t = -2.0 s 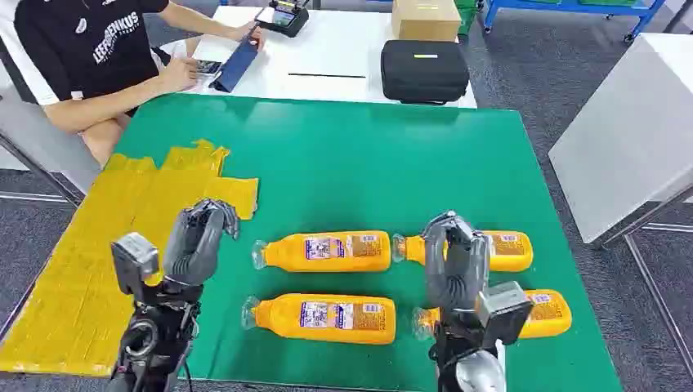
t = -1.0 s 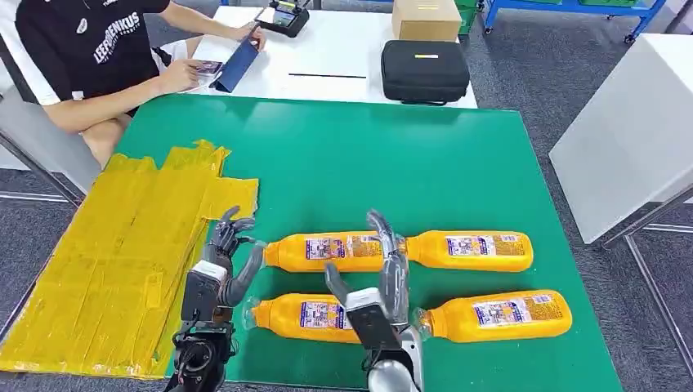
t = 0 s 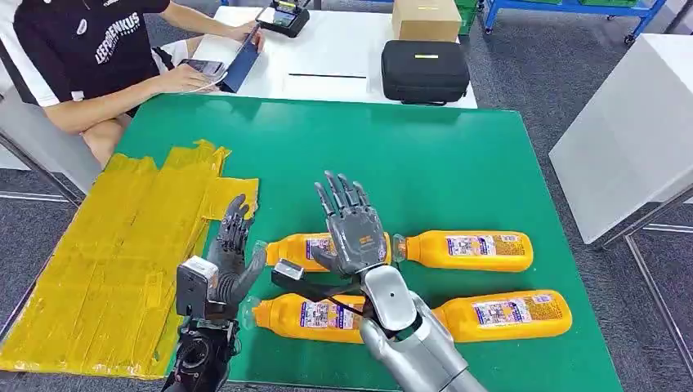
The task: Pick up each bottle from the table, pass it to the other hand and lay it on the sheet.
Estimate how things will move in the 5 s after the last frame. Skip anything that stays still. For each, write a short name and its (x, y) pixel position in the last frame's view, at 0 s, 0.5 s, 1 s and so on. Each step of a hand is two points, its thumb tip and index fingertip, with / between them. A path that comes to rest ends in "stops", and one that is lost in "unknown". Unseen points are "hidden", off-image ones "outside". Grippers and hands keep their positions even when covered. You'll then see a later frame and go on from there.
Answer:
orange juice bottle: (326, 251) (326, 251) (328, 247) (329, 244) (329, 237) (328, 236) (325, 238) (324, 239) (324, 239) (328, 238) (331, 236)
left robot hand: (263, 249)/(247, 206) (269, 252)/(254, 206) (271, 251)/(256, 205) (273, 250)/(258, 205) (274, 250)/(258, 205) (275, 250)/(259, 206) (276, 251)/(260, 207) (278, 249)/(261, 207) (281, 247)/(264, 204) (287, 248)/(271, 204) (288, 248)/(273, 205)
right robot hand: (314, 251)/(316, 183) (326, 276)/(322, 214) (342, 271)/(348, 212) (358, 265)/(375, 210) (364, 259)/(376, 211) (358, 262)/(368, 211) (339, 276)/(346, 210) (323, 282)/(327, 212) (325, 281)/(325, 216) (348, 266)/(351, 212) (362, 256)/(369, 209)
human hand on the left: (197, 69)/(214, 79) (196, 62)/(210, 70) (196, 56)/(212, 62) (196, 50)/(213, 54) (197, 58)/(209, 64) (198, 62)/(209, 69) (200, 63)/(213, 70) (200, 62)/(212, 68) (199, 61)/(209, 66) stops

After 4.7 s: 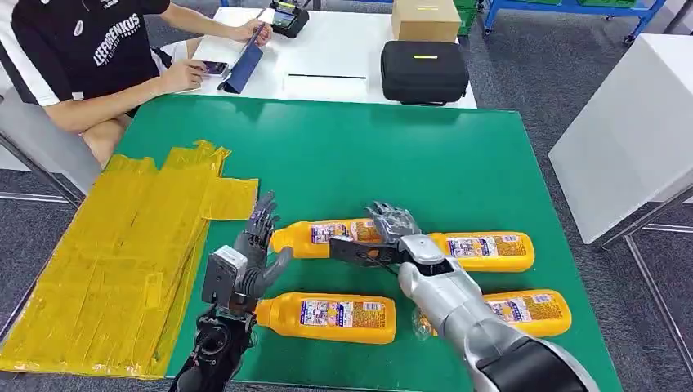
orange juice bottle: (330, 237) (331, 234) (332, 232) (332, 203) (337, 162) (346, 138) (332, 140) (300, 154) (280, 162) stops
left robot hand: (289, 249)/(275, 205) (287, 248)/(272, 205) (285, 246)/(270, 206) (284, 246)/(266, 203) (282, 243)/(261, 195) (282, 224)/(264, 178) (287, 197)/(271, 156) (294, 179)/(270, 147) (298, 168)/(270, 141) stops
right robot hand: (361, 257)/(367, 208) (363, 255)/(370, 210) (365, 254)/(373, 212) (364, 234)/(377, 192) (367, 208)/(385, 163) (359, 194)/(382, 153) (324, 198)/(358, 162) (297, 216)/(327, 174) (281, 226)/(308, 181) stops

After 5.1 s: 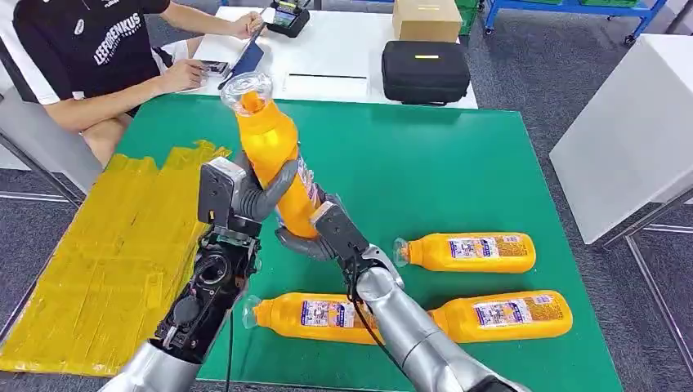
orange juice bottle: (277, 164) (237, 156) (195, 126) (187, 162) (188, 192) (199, 210) (202, 211) (204, 218) (209, 238) (215, 275) (219, 273)
left robot hand: (295, 162)/(272, 139) (252, 149)/(224, 129) (220, 148)/(182, 97) (224, 172)/(193, 123) (228, 198)/(205, 151) (234, 222)/(216, 170) (237, 228)/(221, 172) (240, 212)/(216, 154) (241, 170)/(197, 109) (241, 159)/(193, 96) (244, 159)/(197, 95)
right robot hand: (278, 231)/(307, 181) (291, 230)/(321, 155) (305, 224)/(351, 142) (314, 227)/(368, 133) (317, 229)/(374, 128) (310, 230)/(363, 128) (302, 228)/(353, 124) (299, 248)/(333, 150) (300, 306)/(292, 223) (321, 332)/(300, 259) (332, 331)/(315, 265)
human hand on the left: (196, 62)/(207, 67) (189, 61)/(201, 63) (193, 61)/(206, 64) (193, 61)/(205, 64) (189, 58)/(204, 60) (188, 57)/(205, 58) (191, 59)/(207, 60) (192, 60)/(207, 63) (194, 61)/(206, 65) (180, 129)/(180, 152) (175, 198)/(171, 234)

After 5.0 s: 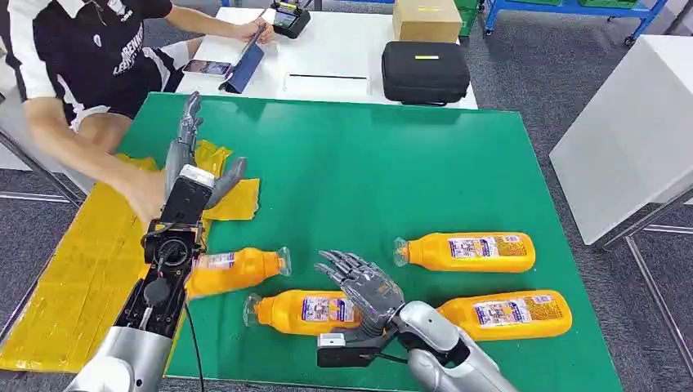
orange juice bottle: (219, 273) (236, 181) (255, 143) (269, 114) (266, 121) (264, 125) (267, 115) stops
orange juice bottle: (324, 315) (306, 302) (303, 293) (302, 284) (308, 277) (321, 256) (361, 184) (407, 179) (376, 182) (350, 189) (325, 195)
left robot hand: (244, 159)/(197, 95) (244, 161)/(198, 97) (241, 159)/(196, 98) (238, 158)/(193, 99) (235, 162)/(190, 104) (229, 166)/(186, 110) (211, 166)/(179, 126) (225, 174)/(217, 132) (267, 192)/(273, 141) (276, 190)/(277, 144) (284, 189)/(281, 148)
right robot hand: (332, 331)/(315, 265) (315, 330)/(299, 264) (311, 321)/(295, 264) (310, 313)/(294, 262) (316, 306)/(303, 254) (326, 288)/(322, 236) (351, 225)/(380, 179) (378, 208)/(430, 171) (351, 215)/(398, 171) (332, 227)/(374, 177) (313, 238)/(350, 184)
human hand on the left: (175, 198)/(171, 234) (171, 129)/(198, 123) (183, 95)/(201, 96) (193, 67)/(205, 73) (197, 68)/(211, 72) (201, 68)/(216, 71) (201, 65)/(213, 68) stops

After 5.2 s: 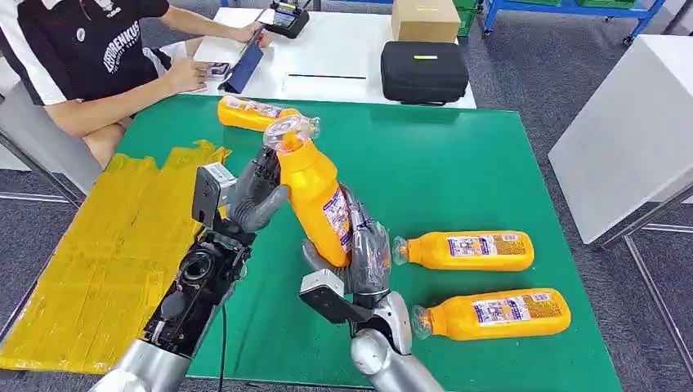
orange juice bottle: (315, 198) (310, 201) (304, 206) (304, 208) (303, 210) (304, 212) (302, 210) (271, 193) (197, 158) (185, 189) (172, 221)
left robot hand: (287, 188)/(283, 149) (294, 188)/(293, 148) (302, 187)/(303, 147) (303, 183)/(305, 151) (305, 176)/(311, 163) (307, 173)/(313, 168) (304, 170)/(309, 165) (276, 152)/(270, 143) (231, 139)/(198, 120) (231, 171)/(206, 147) (232, 202)/(214, 174)
right robot hand: (305, 243)/(340, 186) (301, 245)/(332, 191) (297, 250)/(323, 194) (297, 250)/(324, 196) (298, 252)/(324, 197) (297, 254)/(327, 196) (299, 254)/(338, 189) (313, 244)/(369, 175) (329, 240)/(396, 171) (343, 241)/(410, 171) (358, 243)/(424, 171)
human hand on the left: (197, 61)/(212, 65) (198, 62)/(210, 66) (197, 61)/(209, 67) (195, 60)/(206, 67) (194, 60)/(206, 65) (193, 59)/(205, 65) (193, 58)/(205, 65) (194, 58)/(209, 67) (195, 62)/(205, 69) (204, 77)/(214, 84) (213, 92)/(222, 100)

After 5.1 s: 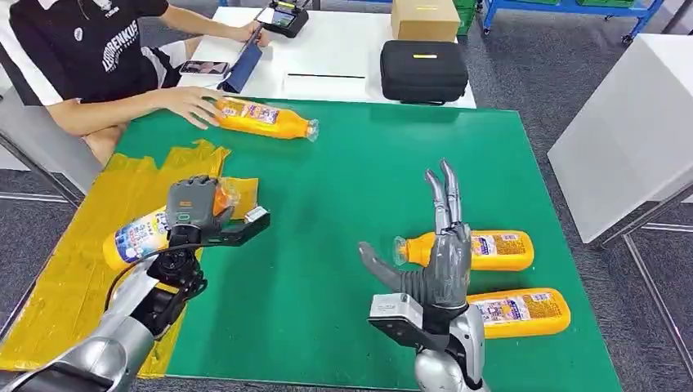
orange juice bottle: (263, 119) (260, 119) (259, 118) (246, 110) (189, 78) (221, 77) stops
orange juice bottle: (170, 227) (154, 245) (158, 246) (163, 245) (163, 249) (167, 251) (167, 251) (167, 251) (167, 251) (166, 250) (165, 244)
left robot hand: (232, 208)/(215, 180) (226, 226)/(211, 199) (230, 225)/(214, 188) (232, 213)/(217, 154) (226, 187)/(210, 131) (225, 175)/(210, 117) (232, 183)/(215, 118) (239, 190)/(219, 120) (244, 191)/(223, 120) (246, 188)/(226, 121) (249, 185)/(227, 122)
right robot hand: (361, 244)/(427, 171) (361, 242)/(426, 169) (361, 241)/(427, 168) (365, 240)/(433, 168) (374, 235)/(444, 167) (408, 236)/(427, 166) (440, 240)/(451, 177) (471, 243)/(475, 189) (484, 254)/(486, 201) (481, 269)/(485, 213) (475, 275)/(480, 219)
human hand on the left: (214, 95)/(224, 103) (214, 94)/(226, 104) (216, 94)/(228, 106) (217, 90)/(228, 110) (189, 83)/(223, 102) (211, 94)/(231, 112) (203, 78)/(219, 93) (196, 62)/(208, 75) (185, 101)/(184, 121) (176, 179)/(151, 218) (172, 171)/(152, 212)

